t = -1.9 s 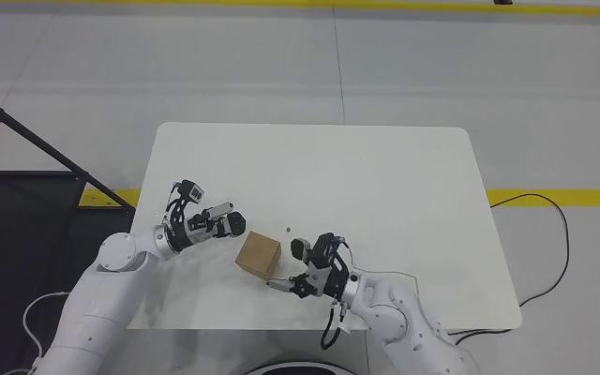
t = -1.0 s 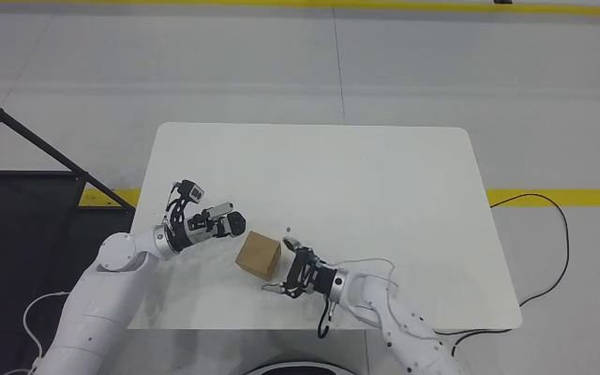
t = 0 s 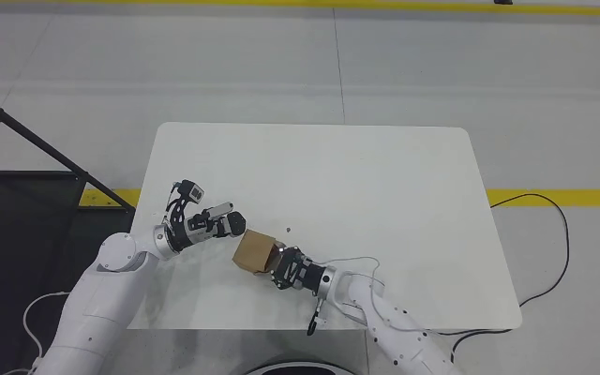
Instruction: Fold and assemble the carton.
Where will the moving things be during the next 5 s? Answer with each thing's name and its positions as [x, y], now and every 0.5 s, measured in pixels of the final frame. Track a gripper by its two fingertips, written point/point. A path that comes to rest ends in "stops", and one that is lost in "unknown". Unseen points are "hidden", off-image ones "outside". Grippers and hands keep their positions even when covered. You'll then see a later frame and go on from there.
robot's left gripper: [244, 221]/[228, 204] [244, 221]/[228, 204] [244, 221]/[228, 204] [244, 221]/[228, 204] [244, 221]/[228, 204] [244, 230]/[235, 213] [250, 235]/[242, 220] [247, 233]/[239, 217] [246, 220]/[227, 205] [261, 232]/[246, 218] [264, 233]/[251, 219]
robot's right gripper: [255, 274]/[270, 242] [256, 276]/[273, 240] [255, 285]/[281, 233] [265, 304]/[288, 247] [261, 308]/[284, 251] [262, 306]/[285, 250] [259, 309]/[281, 252] [261, 306]/[284, 250] [263, 302]/[289, 246] [276, 292]/[294, 238] [269, 301]/[282, 248]

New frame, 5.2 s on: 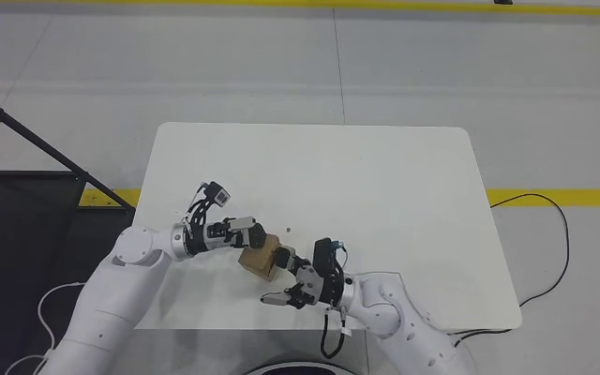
robot's left gripper: [265, 234]/[251, 219] [267, 236]/[255, 222] [268, 238]/[257, 223] [263, 232]/[248, 217] [245, 235]/[237, 219] [247, 243]/[242, 228] [252, 233]/[235, 220] [270, 240]/[259, 228] stops
robot's right gripper: [263, 302]/[277, 250] [258, 302]/[274, 250] [256, 309]/[272, 253] [255, 312]/[271, 255] [254, 314]/[271, 256] [254, 310]/[273, 253] [267, 301]/[290, 246] [262, 300]/[284, 251] [257, 307]/[277, 256] [254, 313]/[274, 259] [253, 314]/[273, 260]

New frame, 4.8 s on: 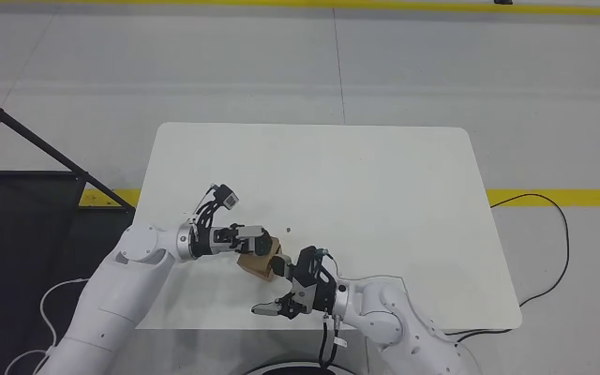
robot's left gripper: [270, 241]/[260, 229] [270, 242]/[260, 229] [260, 235]/[246, 221] [252, 238]/[238, 222] [256, 241]/[243, 225] [260, 242]/[248, 228] [263, 244]/[252, 230] stops

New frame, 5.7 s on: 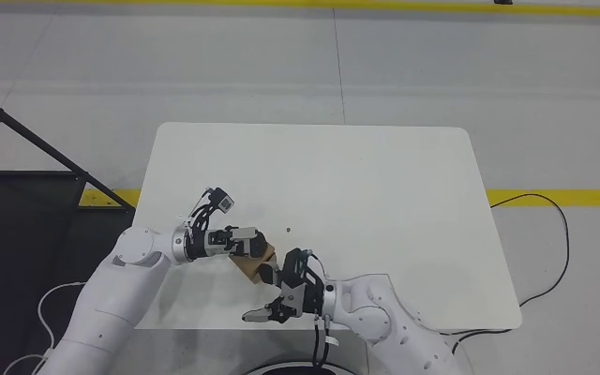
robot's right gripper: [244, 321]/[262, 268] [244, 322]/[262, 268] [265, 292]/[287, 242] [255, 282]/[277, 236] [248, 280]/[271, 237] [254, 283]/[276, 235] [252, 309]/[268, 253] [244, 318]/[261, 263] [242, 315]/[261, 262] [242, 317]/[260, 263] [242, 320]/[259, 266]

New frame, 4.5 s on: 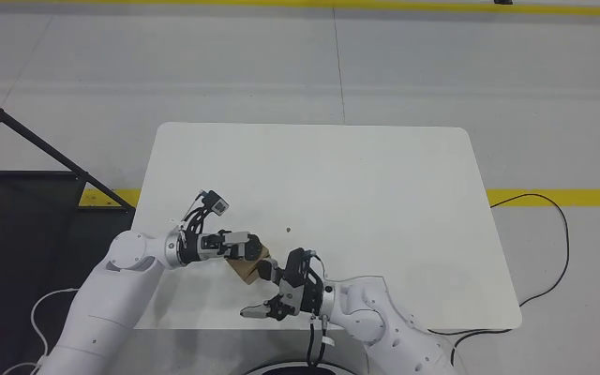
robot's left gripper: [260, 247]/[245, 235] [261, 247]/[247, 235] [261, 247]/[247, 234] [262, 247]/[248, 234] [262, 247]/[249, 234] [262, 247]/[249, 234] [262, 247]/[249, 235] [259, 257]/[246, 248] [258, 267]/[250, 259] stops
robot's right gripper: [242, 317]/[260, 263] [242, 320]/[259, 266] [250, 305]/[268, 251] [241, 299]/[262, 248] [244, 285]/[267, 238] [242, 284]/[265, 239] [242, 284]/[266, 239] [241, 286]/[265, 240] [240, 287]/[264, 241] stops

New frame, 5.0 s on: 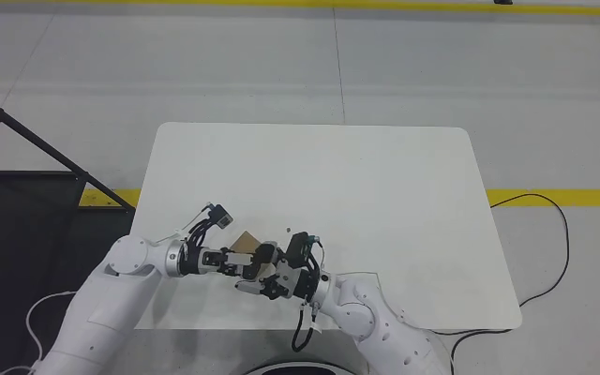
small brown cardboard carton: [248, 256] [247, 254] [247, 253] [246, 253] [246, 255] [248, 256] [255, 265] [264, 274] [270, 276] [275, 276] [279, 277]
robot's left gripper: [259, 265]/[249, 258] [258, 264]/[247, 257] [252, 258]/[236, 250] [249, 249]/[229, 240] [221, 221]/[193, 206] [229, 230]/[210, 211] [239, 247]/[226, 230] [244, 271]/[234, 260] [253, 283]/[244, 275] [257, 284]/[250, 276] [258, 285]/[251, 277]
robot's right gripper: [237, 289]/[261, 244] [237, 288]/[261, 240] [233, 287]/[257, 241] [239, 283]/[263, 235] [248, 291]/[280, 236] [246, 297]/[278, 243] [247, 300]/[283, 249] [255, 323]/[299, 273] [262, 316]/[311, 276] [259, 309]/[306, 270] [256, 305]/[304, 267]

